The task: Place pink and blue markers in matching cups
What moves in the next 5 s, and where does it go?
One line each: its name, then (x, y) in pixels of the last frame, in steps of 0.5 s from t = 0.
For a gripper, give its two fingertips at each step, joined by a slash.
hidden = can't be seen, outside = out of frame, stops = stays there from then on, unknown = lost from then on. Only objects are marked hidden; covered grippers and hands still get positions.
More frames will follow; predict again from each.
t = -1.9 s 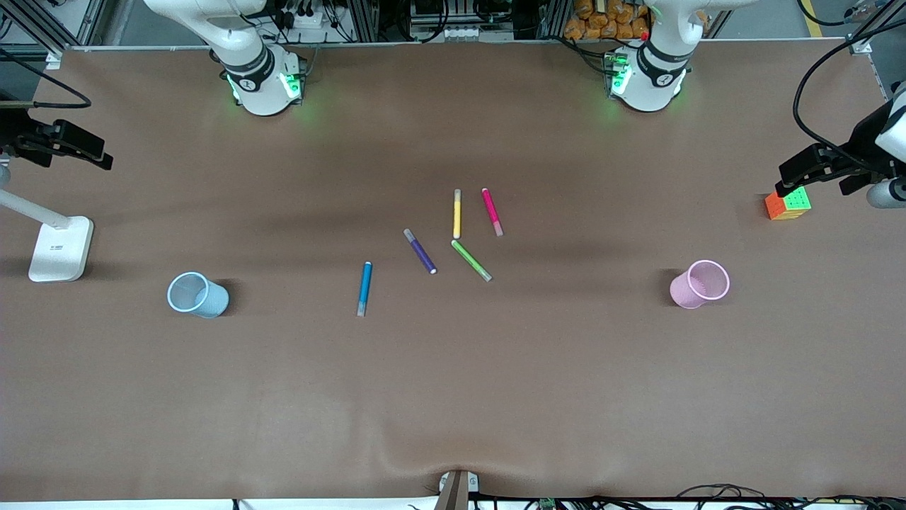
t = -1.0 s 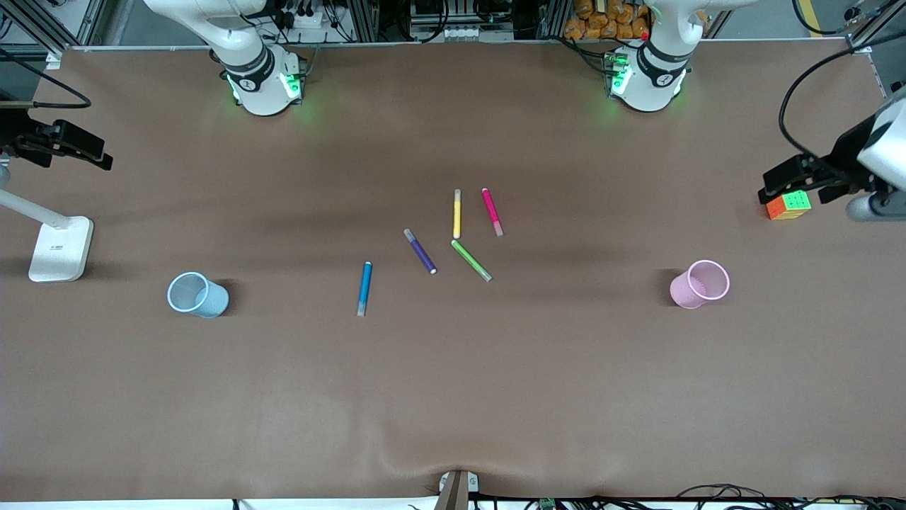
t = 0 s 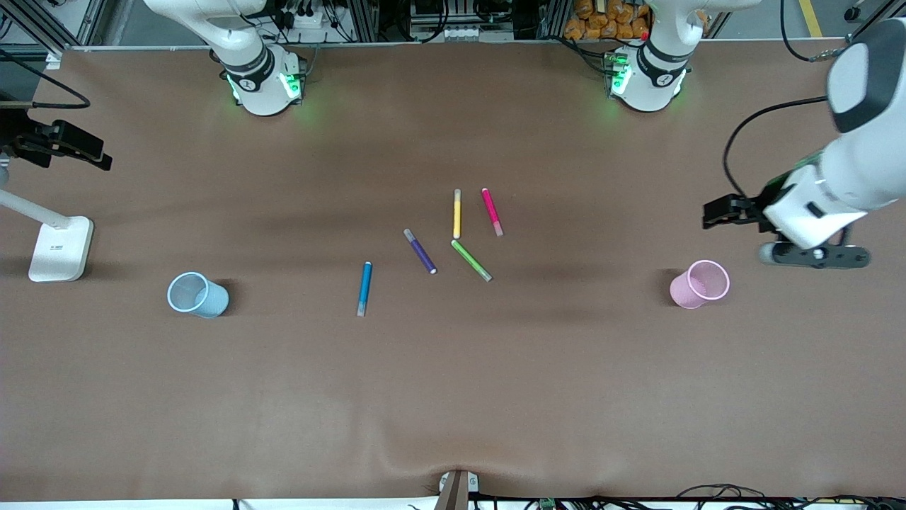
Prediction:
robot's left gripper: (711, 225)/(763, 228) (650, 224)/(702, 232) (606, 226)/(656, 233) (561, 226)/(607, 226) (529, 225)/(572, 218) (503, 218)/(542, 209) (502, 225)/(533, 213) (489, 233)/(517, 223) (491, 234)/(511, 227) (490, 233)/(504, 228) (494, 234)/(500, 231)
robot's right gripper: (52, 162)/(108, 164) (48, 169)/(104, 171) (40, 168)/(95, 173) (32, 166)/(86, 171) (31, 165)/(86, 171) (35, 166)/(90, 171) (34, 168)/(89, 172) stops

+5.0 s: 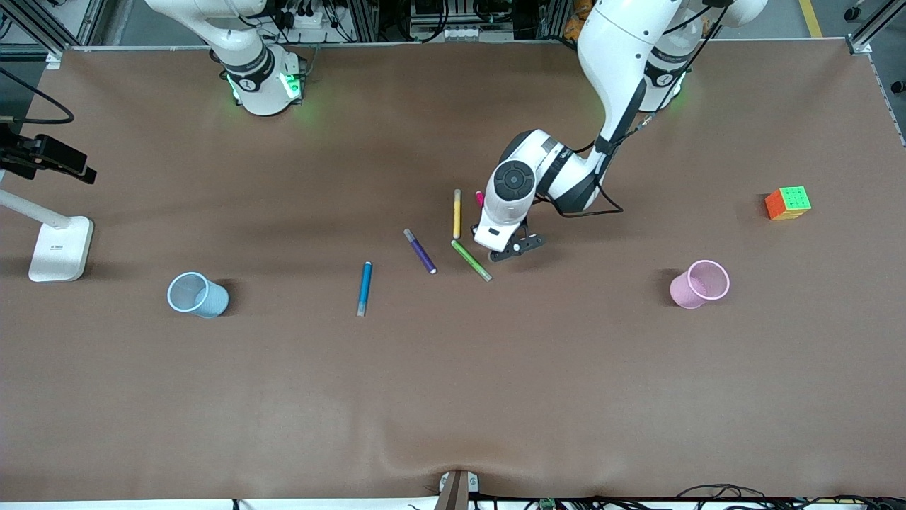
pink marker: (487, 214) (516, 220) (546, 226) (581, 234) (636, 250) (690, 265) (732, 278) hidden hidden hidden hidden
robot's left gripper: (494, 234)/(500, 231) (503, 232)/(509, 229) (542, 242)/(548, 239) (597, 263)/(604, 260) (658, 282)/(666, 278) (718, 294)/(726, 291) (771, 313)/(780, 309) (770, 317)/(778, 311) (761, 312)/(768, 307) (753, 309)/(759, 304) (748, 304)/(754, 298)
robot's right gripper: (36, 174)/(91, 178) (36, 176)/(91, 180) (35, 176)/(91, 180) (35, 177)/(91, 181) (74, 191)/(129, 189) (175, 252)/(223, 246) (264, 292)/(306, 285) (310, 304)/(349, 299) (331, 310)/(368, 304) (338, 306)/(375, 302) (341, 304)/(376, 301)

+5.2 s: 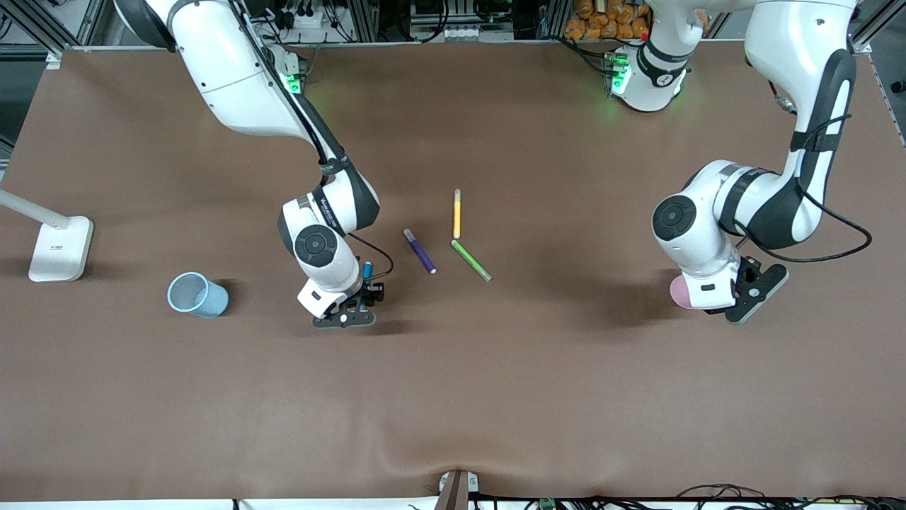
blue marker: (364, 289) hidden hidden hidden (212, 304) (183, 290) (174, 284) (179, 286) (182, 288) (194, 295) (194, 296)
robot's left gripper: (745, 304)/(751, 298) (744, 304)/(750, 298) (738, 308)/(752, 293) (731, 319)/(765, 289) (733, 315)/(775, 288) (734, 302)/(783, 278) (764, 278)/(822, 260) (767, 237)/(825, 234) (758, 201)/(814, 200) stops
robot's right gripper: (348, 304)/(372, 302) (357, 307)/(364, 306) (307, 326)/(314, 324) (258, 323)/(265, 318) (225, 312)/(229, 305) (204, 301)/(207, 293) (186, 290)/(188, 282) (194, 291)/(196, 283) (194, 293)/(196, 285) (183, 312)/(193, 274) (168, 315)/(180, 273)

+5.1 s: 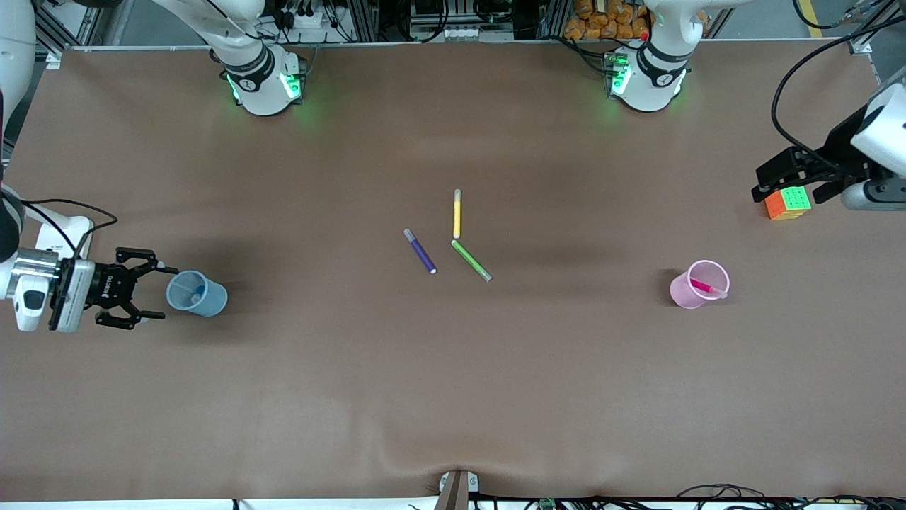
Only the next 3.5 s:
robot's left gripper: (762, 199)/(820, 199) (766, 194)/(826, 195) (776, 189)/(838, 190) stops
robot's right gripper: (165, 314)/(178, 273) (147, 302)/(167, 262) (132, 280)/(162, 245) (107, 253)/(150, 228) (70, 222)/(121, 211) (55, 188)/(107, 187) (47, 183)/(100, 185) (44, 183)/(98, 185)

